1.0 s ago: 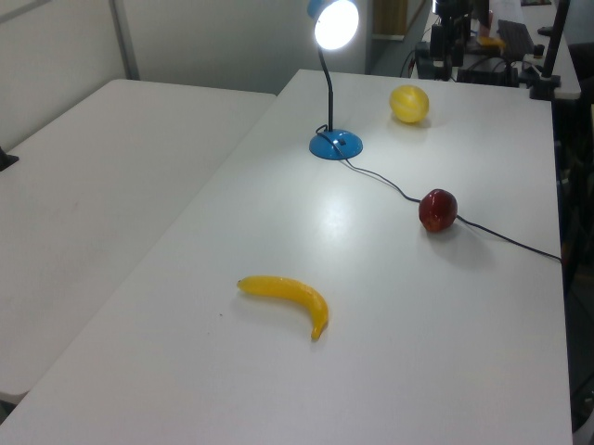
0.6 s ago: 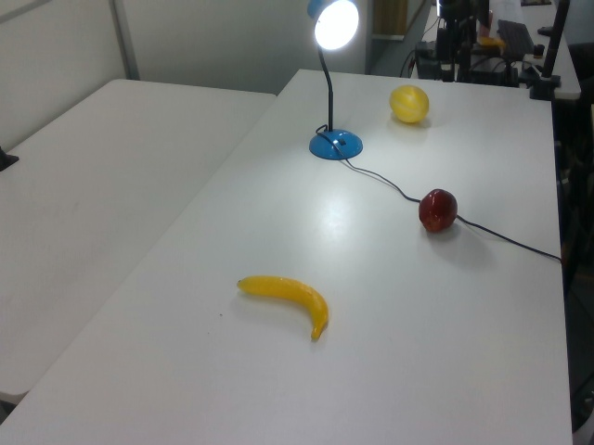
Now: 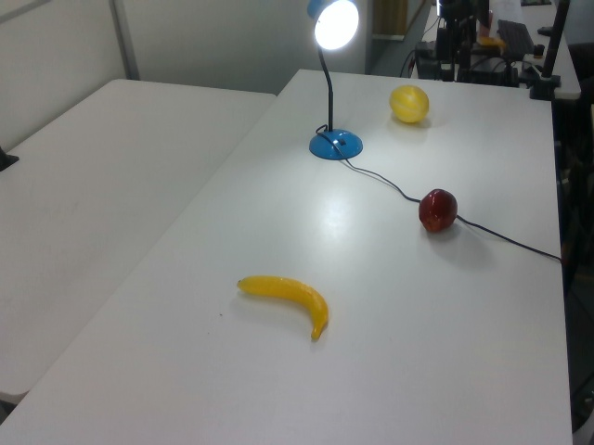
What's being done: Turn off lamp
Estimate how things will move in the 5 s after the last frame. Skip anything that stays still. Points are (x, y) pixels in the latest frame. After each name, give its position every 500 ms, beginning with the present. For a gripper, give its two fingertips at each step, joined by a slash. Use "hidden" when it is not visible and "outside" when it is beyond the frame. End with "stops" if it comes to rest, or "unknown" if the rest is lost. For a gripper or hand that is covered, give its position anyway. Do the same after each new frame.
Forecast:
gripper: (465, 68)/(449, 81) (459, 78)/(453, 83) (447, 74)/(447, 74) (437, 70)/(436, 70) (435, 75)/(434, 75) (429, 70)/(429, 70) (404, 76)/(404, 76) (381, 86)/(381, 86) (360, 108)/(360, 108) (351, 134)/(350, 134) (346, 138)/(346, 138)

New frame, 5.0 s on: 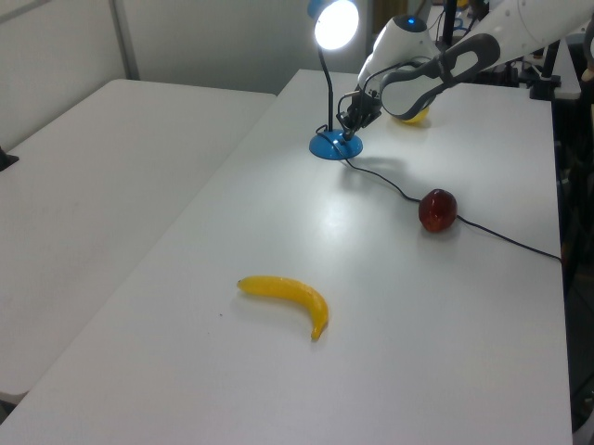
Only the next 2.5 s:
gripper: (346, 139)/(346, 139) (345, 145)/(344, 145) (342, 149)/(342, 150) (348, 133)/(348, 133) (396, 103)/(395, 104) (450, 86)/(443, 93)

